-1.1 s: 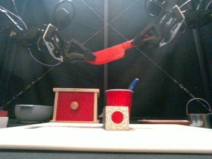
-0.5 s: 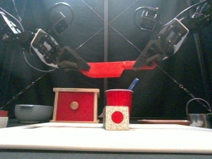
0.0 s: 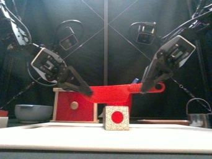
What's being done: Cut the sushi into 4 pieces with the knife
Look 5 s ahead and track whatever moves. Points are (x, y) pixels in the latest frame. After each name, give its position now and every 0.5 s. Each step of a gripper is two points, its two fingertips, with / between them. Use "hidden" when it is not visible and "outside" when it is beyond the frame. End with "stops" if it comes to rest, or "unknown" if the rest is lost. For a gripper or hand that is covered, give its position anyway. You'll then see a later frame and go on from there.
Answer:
red plastic knife: (121, 93) (122, 97) (122, 105) (122, 112) (123, 115) (122, 107) (122, 88) (121, 94) (122, 95) (122, 100) (123, 110)
robot's left gripper: (85, 83)/(85, 83) (85, 88)/(85, 87) (84, 92)/(84, 92) (83, 105)/(82, 105) (87, 108)/(86, 108) (90, 96)/(89, 95) (86, 76)/(85, 75) (84, 83)/(83, 82) (82, 87)/(81, 86) (81, 95)/(79, 95) (80, 111)/(79, 111)
robot's right gripper: (145, 82)/(144, 83) (147, 87)/(146, 88) (147, 92)/(147, 93) (148, 103)/(148, 103) (146, 105)/(145, 106) (141, 93)/(141, 94) (145, 76)/(144, 77) (146, 82)/(145, 82) (146, 88)/(145, 88) (147, 96)/(146, 96) (149, 106)/(148, 106)

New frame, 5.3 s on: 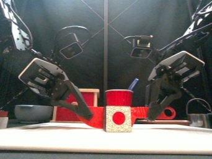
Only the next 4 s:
red plastic knife: (123, 116) (123, 107) (123, 100) (123, 93) (124, 92) (125, 100) (127, 112) (127, 116) (126, 115)
robot's left gripper: (84, 109)/(83, 109) (88, 102)/(87, 102) (87, 84)/(86, 84) (85, 78)/(84, 77) (84, 71)/(83, 70) (84, 83)/(82, 82) (82, 104)/(81, 104) (86, 105)/(86, 105) (89, 101)/(87, 100)
robot's right gripper: (147, 105)/(146, 105) (143, 100)/(143, 100) (145, 83)/(144, 83) (147, 80)/(146, 80) (148, 79)/(148, 80) (151, 88)/(150, 88) (154, 102)/(153, 103) (153, 104)/(152, 105) (150, 101)/(149, 101)

